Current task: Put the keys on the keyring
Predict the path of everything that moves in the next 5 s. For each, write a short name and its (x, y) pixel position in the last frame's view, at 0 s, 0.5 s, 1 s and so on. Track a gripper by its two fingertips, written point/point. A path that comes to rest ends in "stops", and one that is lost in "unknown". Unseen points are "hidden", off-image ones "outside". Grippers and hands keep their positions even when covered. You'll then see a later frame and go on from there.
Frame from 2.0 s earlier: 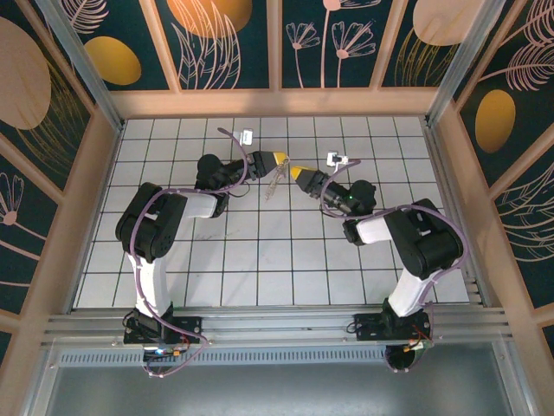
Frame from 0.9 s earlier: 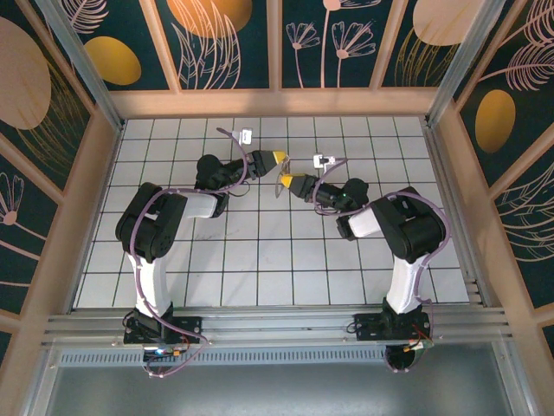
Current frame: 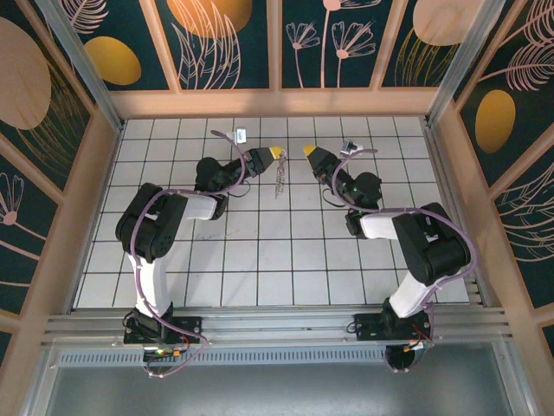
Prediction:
metal keyring plate with small rings: (280, 175) (282, 174) (279, 174) (280, 176) (280, 176) (293, 176) (289, 175) stops
key with pink tag: (282, 162) (284, 161) (282, 163) (282, 164) (282, 163) (294, 164) stops
robot's right gripper: (307, 147)/(307, 150) (291, 147)/(291, 150) (287, 150)/(287, 153) (285, 148)/(285, 149) (287, 149)/(287, 149) (297, 149)/(297, 149) (295, 147)/(295, 147) (293, 153)/(293, 153) stops

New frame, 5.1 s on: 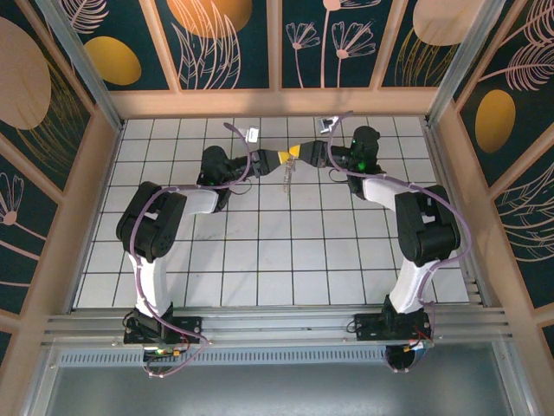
metal keyring plate with small rings: (288, 178) (289, 176) (288, 177) (283, 176) (279, 174) (277, 171) (286, 180) (287, 177) (284, 177) (292, 174) (289, 179)
key with pink tag: (292, 166) (292, 164) (291, 163) (289, 163) (289, 165) (292, 166) (291, 165) (290, 165) hidden (294, 151) (293, 167)
robot's right gripper: (291, 150)/(292, 150) (308, 157)/(310, 157) (297, 165)/(299, 163) (293, 166)/(293, 164) (293, 167)/(293, 167) (285, 174)/(285, 174) (285, 180)/(287, 178) (307, 177)/(310, 176) (280, 156)/(285, 154) (296, 181)/(299, 181) (313, 167)/(318, 167)

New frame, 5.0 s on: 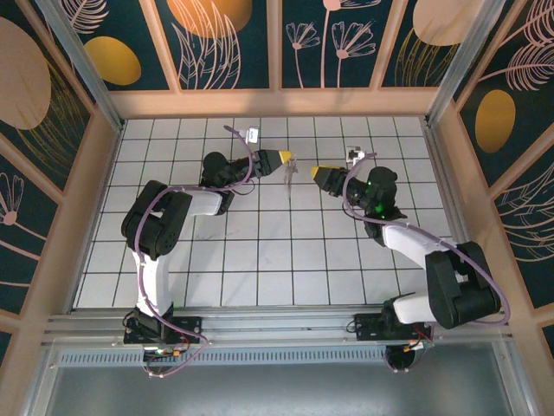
metal keyring plate with small rings: (289, 179) (284, 187) (289, 187) (294, 186) (299, 185) (292, 185) (291, 189) (287, 190) (285, 188) (293, 189) (302, 189)
robot's right gripper: (313, 168)/(319, 167) (301, 170)/(305, 168) (297, 169)/(299, 164) (309, 168)/(311, 162) (304, 169)/(306, 162) (300, 173)/(301, 167) (301, 172)/(302, 168) (301, 170)/(301, 170) (296, 167)/(297, 166) (310, 171)/(312, 168) (315, 164)/(317, 160)

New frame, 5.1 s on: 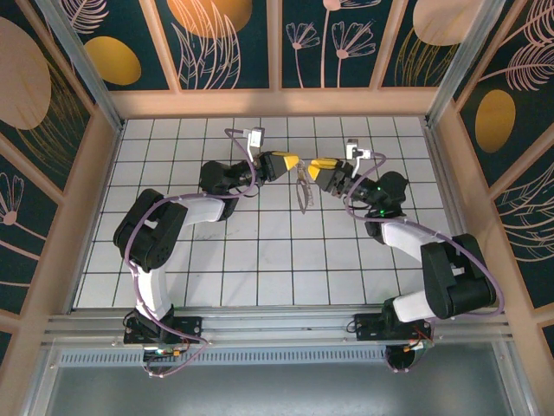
metal keyring plate with small rings: (304, 189) (297, 185) (289, 180) (285, 174) (279, 181) (281, 184) (288, 179) (295, 174) (300, 171) stops
key with pink tag: (301, 169) (299, 172) (295, 178) (290, 179) (288, 178) (291, 173) (298, 165) (303, 158) (303, 156) (302, 154) (297, 154)
robot's left gripper: (298, 159)/(298, 159) (297, 158)/(297, 158) (297, 157)/(297, 157) (296, 156)/(296, 156) (297, 156)/(297, 156) (296, 155)/(296, 155) (285, 152)/(288, 157) (283, 165)/(287, 170) (286, 168)/(292, 173) (291, 166)/(297, 172) (292, 167)/(299, 173)
robot's right gripper: (311, 166)/(313, 162) (300, 174)/(302, 168) (298, 172)/(299, 171) (296, 170)/(296, 170) (292, 170)/(292, 170) (296, 168)/(296, 168) (308, 162)/(308, 162) (309, 152)/(309, 152) (309, 148)/(309, 148) (307, 150)/(307, 150) (304, 148)/(304, 148)

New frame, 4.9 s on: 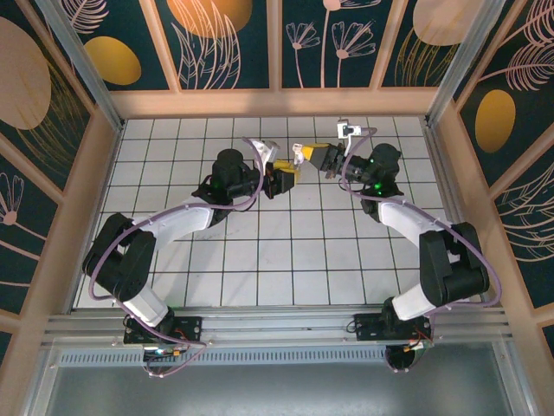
key with pink tag: (298, 153) (295, 155) (294, 156) (297, 169) (299, 163) (298, 161) (299, 162) (297, 162) (295, 161) (293, 168) (295, 168)
robot's right gripper: (304, 148)/(304, 148) (302, 149)/(302, 149) (301, 150)/(301, 150) (302, 164)/(302, 164) (298, 169)/(300, 166) (308, 165)/(311, 162) (304, 152)/(307, 149) (299, 151)/(300, 150) (297, 150)/(299, 148) (293, 148)/(295, 145) (298, 151)/(301, 148)

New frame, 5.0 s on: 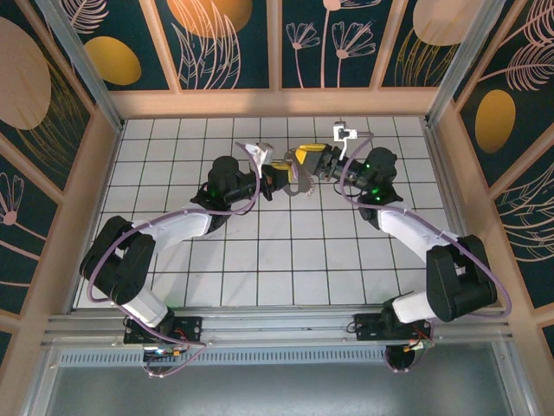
robot's right gripper: (298, 151)/(301, 148) (297, 155)/(302, 153) (299, 159)/(306, 156) (296, 169)/(306, 161) (291, 166)/(299, 159) (300, 155)/(308, 151) (303, 153)/(312, 147) (296, 167)/(305, 158) (294, 162)/(302, 155) (308, 143)/(317, 137) (309, 147)/(315, 141)

